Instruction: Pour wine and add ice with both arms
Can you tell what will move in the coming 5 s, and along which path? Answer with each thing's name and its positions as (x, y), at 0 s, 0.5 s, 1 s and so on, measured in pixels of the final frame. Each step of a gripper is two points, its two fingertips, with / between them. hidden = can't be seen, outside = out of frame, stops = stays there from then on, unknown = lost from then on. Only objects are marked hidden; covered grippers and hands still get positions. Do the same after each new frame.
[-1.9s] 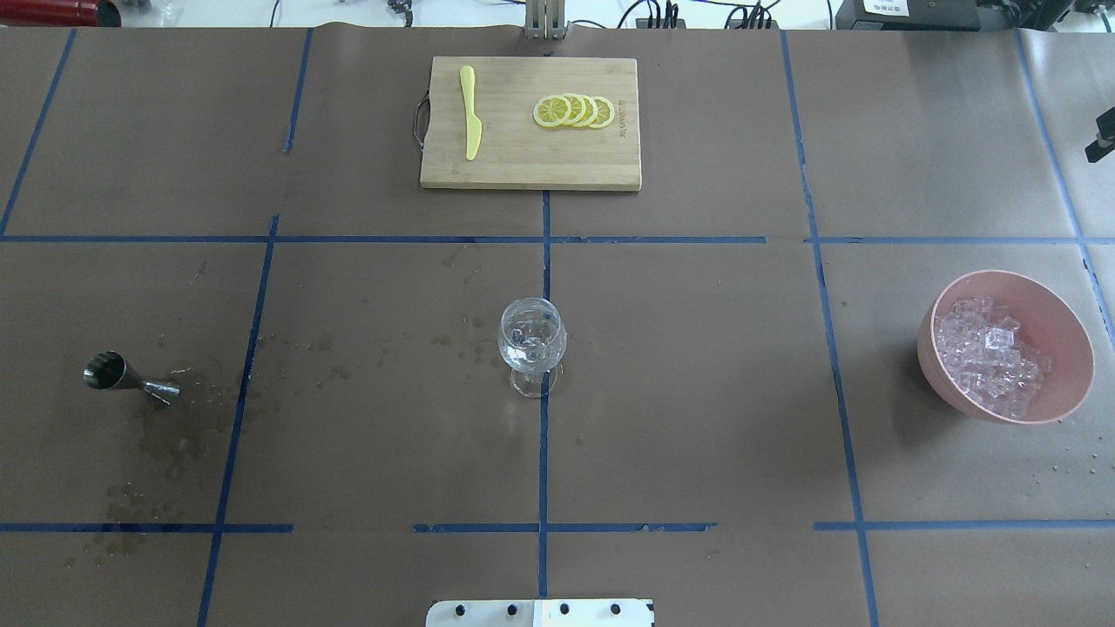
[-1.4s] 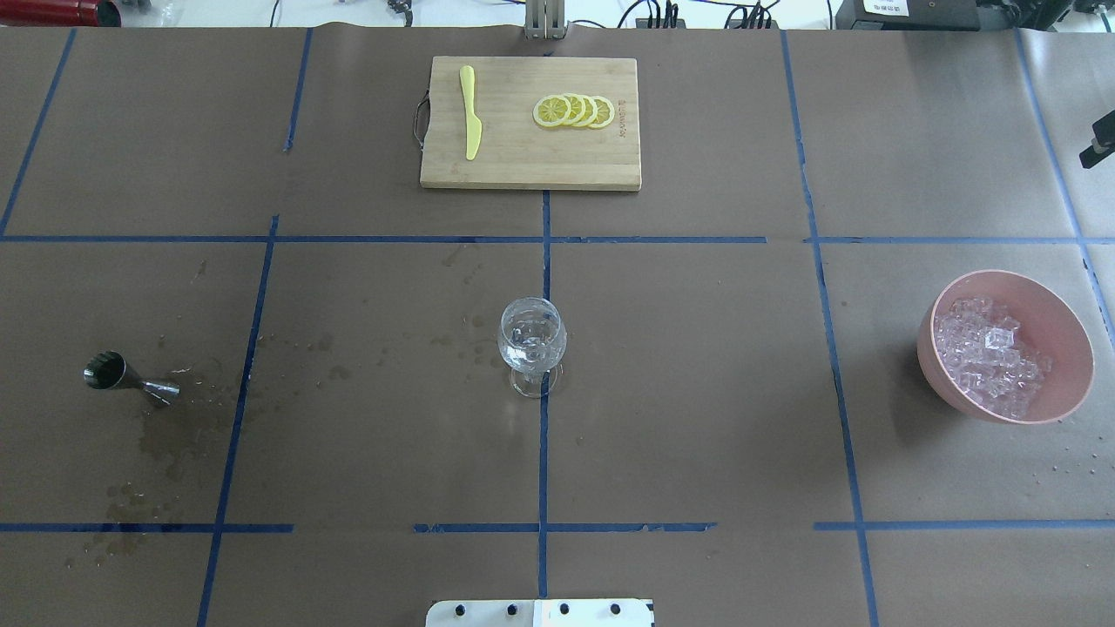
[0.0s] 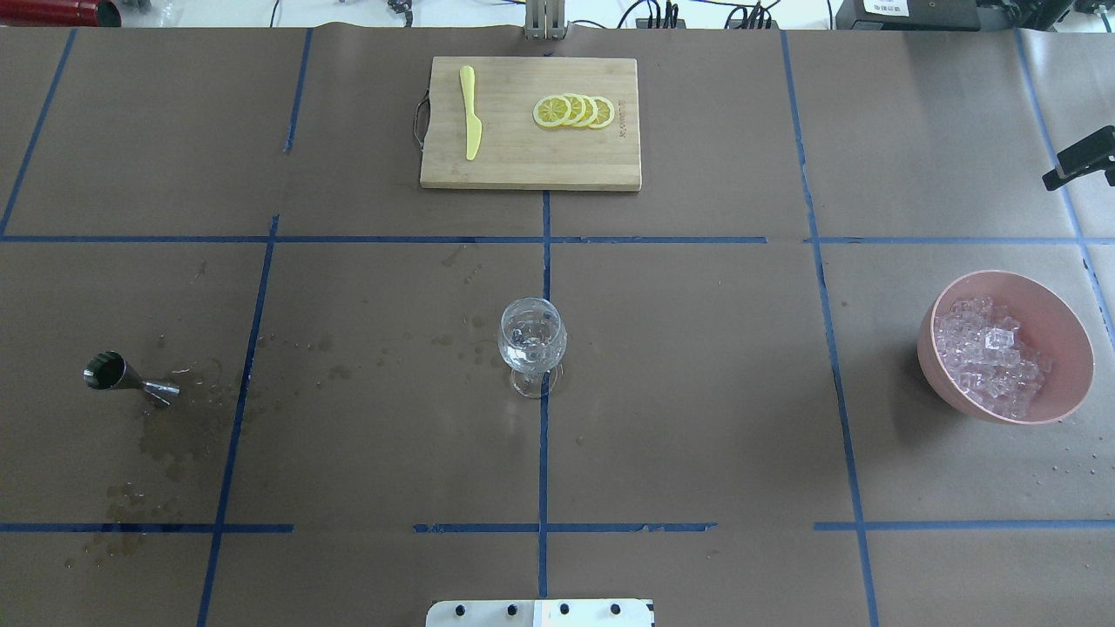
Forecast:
robot's left gripper: outside outside outside (34, 412)/(79, 436) (80, 416)/(131, 430) (75, 389)/(128, 400) (81, 387)/(141, 398) (92, 380)/(156, 390) (98, 374)/(163, 384) (114, 375)/(170, 384) (129, 373)/(156, 377)
robot's right gripper: (1048, 185)/(1105, 181) (1046, 189)/(1101, 184) (1046, 191)/(1099, 186) (1044, 191)/(1097, 185) (1044, 189)/(1096, 183) (1046, 194)/(1099, 188) (1049, 198)/(1102, 192) (1051, 203)/(1105, 197) stops

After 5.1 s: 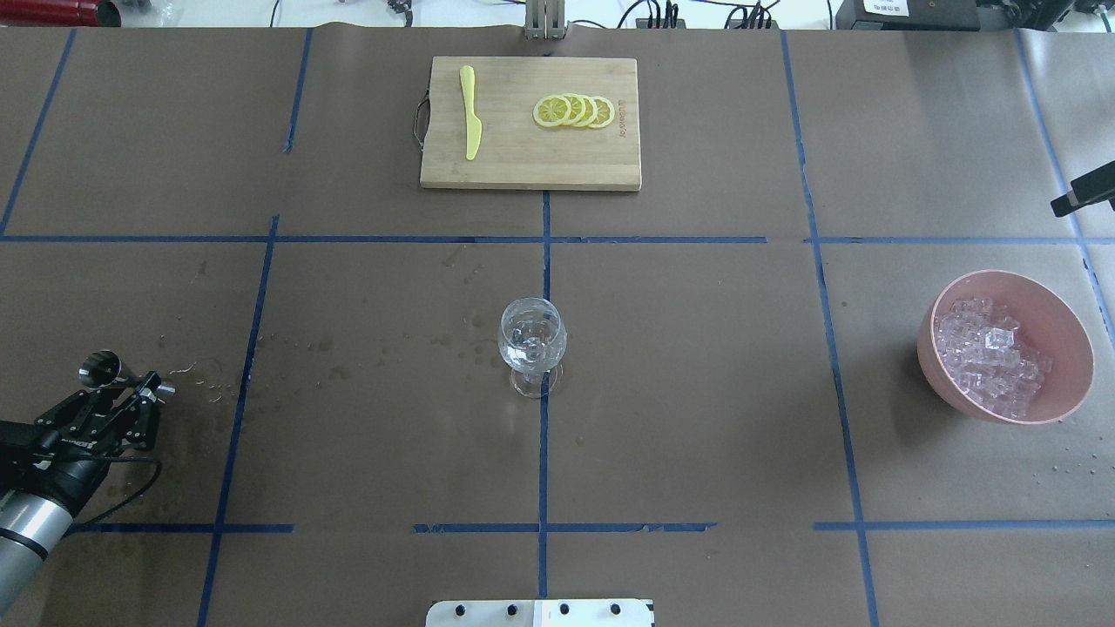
steel jigger: (125, 376) (125, 376) (140, 363) (157, 349) (259, 329) (394, 319) (452, 319) (476, 321) (484, 310) (479, 289) (475, 277)
robot's left gripper: (131, 372)/(155, 376) (126, 370)/(157, 375) (133, 367)/(149, 369) (156, 346)/(171, 350) (277, 321)/(294, 327) (406, 309)/(424, 317) (460, 317)/(475, 328) (475, 324)/(487, 338) (476, 309)/(487, 324) (464, 281)/(473, 296) (460, 265)/(466, 282)

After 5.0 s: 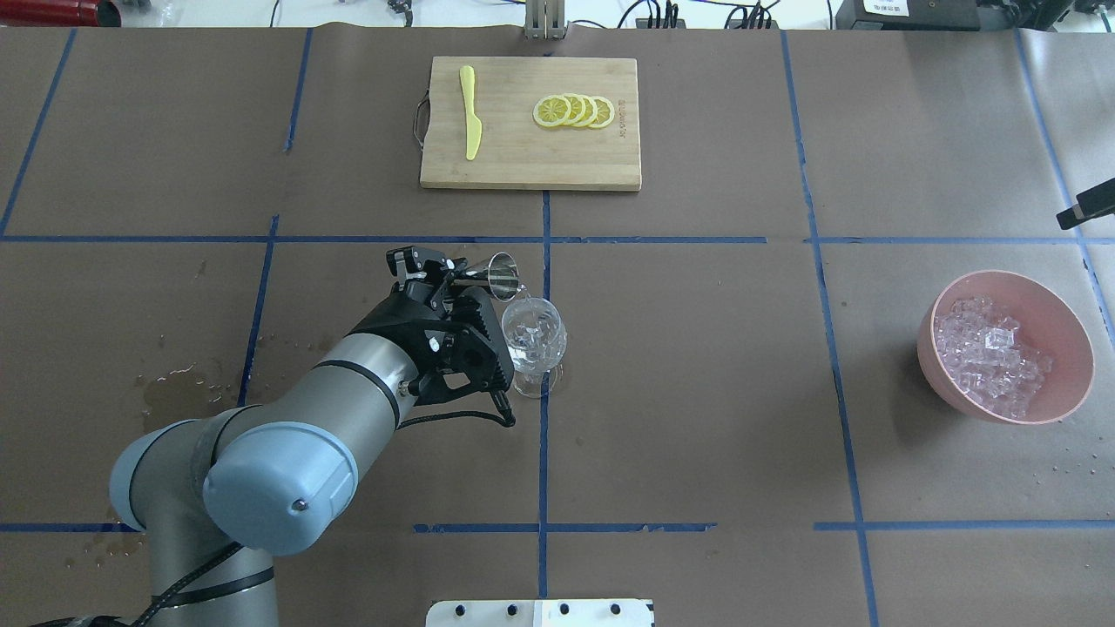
steel jigger: (476, 277) (471, 274) (469, 270) (470, 265) (472, 259) (466, 255) (423, 254) (315, 272) (194, 313) (162, 342) (155, 360)
robot's left gripper: (460, 265)/(466, 282) (457, 262)/(460, 279) (466, 252)/(467, 269) (466, 247)/(464, 264) (474, 243)/(469, 259) (471, 234)/(472, 252) (414, 244)/(425, 260) (312, 272)/(327, 283) (194, 313)/(208, 320) (160, 338)/(173, 343) (170, 357)/(183, 362)

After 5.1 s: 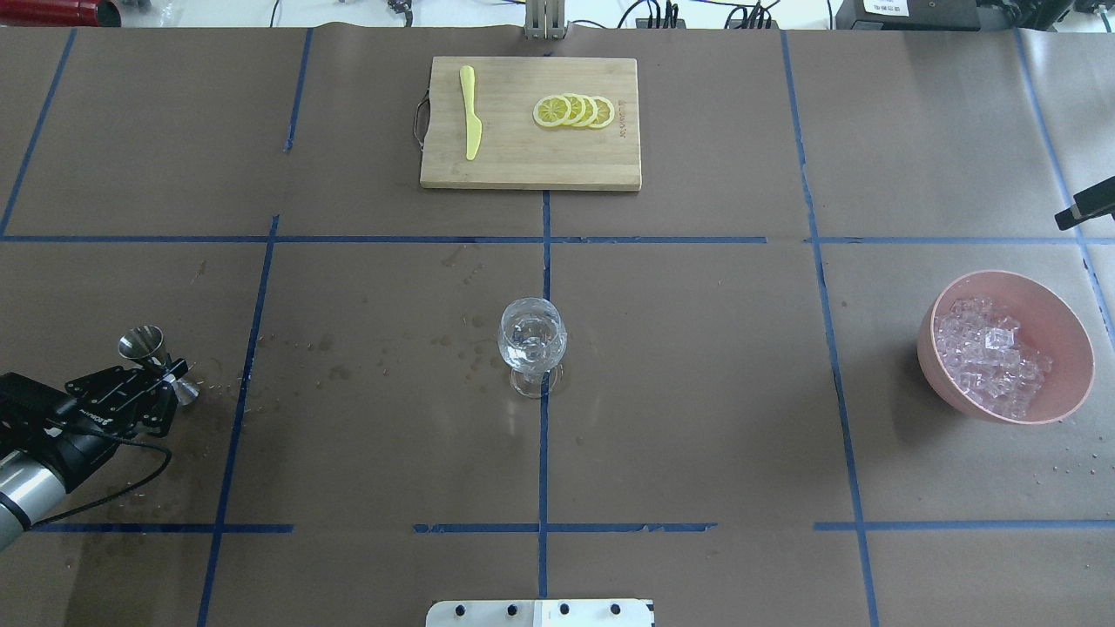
steel jigger: (157, 362) (165, 370) (164, 381) stops
robot's left gripper: (172, 359)/(185, 364) (178, 366)/(193, 372) (178, 365)/(198, 373) (169, 363)/(203, 378) (138, 373)/(194, 398) (86, 409)/(137, 443) (12, 410)/(66, 446) outside/(16, 420) outside outside outside
robot's right gripper: (1060, 223)/(1112, 220) (1060, 224)/(1112, 220) (1060, 223)/(1112, 220) (1060, 224)/(1112, 221) (1060, 224)/(1112, 220) (1060, 223)/(1112, 220) (1055, 220)/(1108, 218) (1034, 237)/(1084, 239) (995, 231)/(1048, 241) (974, 290)/(1038, 298) (977, 327)/(1036, 334)

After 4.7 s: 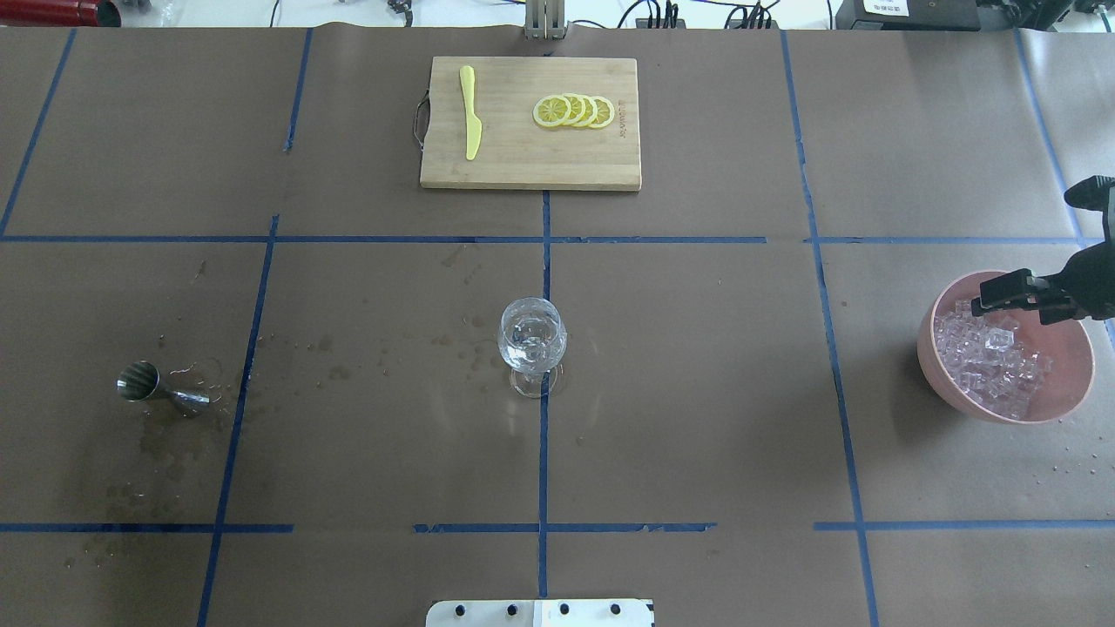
clear ice cube: (1000, 338) (1000, 338) (995, 335) (990, 331) (876, 270) (644, 284) (544, 295) (533, 309) (530, 322) (531, 335) (531, 335)
robot's right gripper: (975, 308)/(1039, 316) (973, 333)/(1031, 339) (972, 340)/(1014, 344) (978, 333)/(996, 335) (871, 260)/(890, 268) (631, 276)/(651, 289) (521, 286)/(542, 300) (517, 308)/(538, 321) (516, 308)/(536, 322) (501, 290)/(553, 325) (635, 205)/(702, 257)

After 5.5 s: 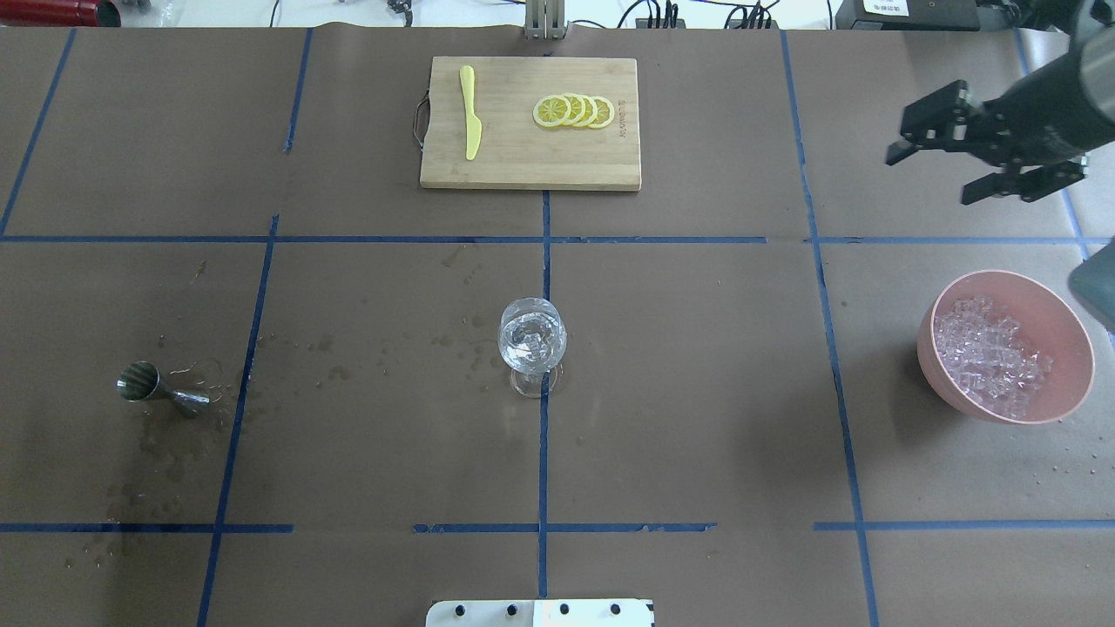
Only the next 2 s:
robot's right gripper: (889, 161)/(958, 196) (1113, 183)/outside outside outside outside

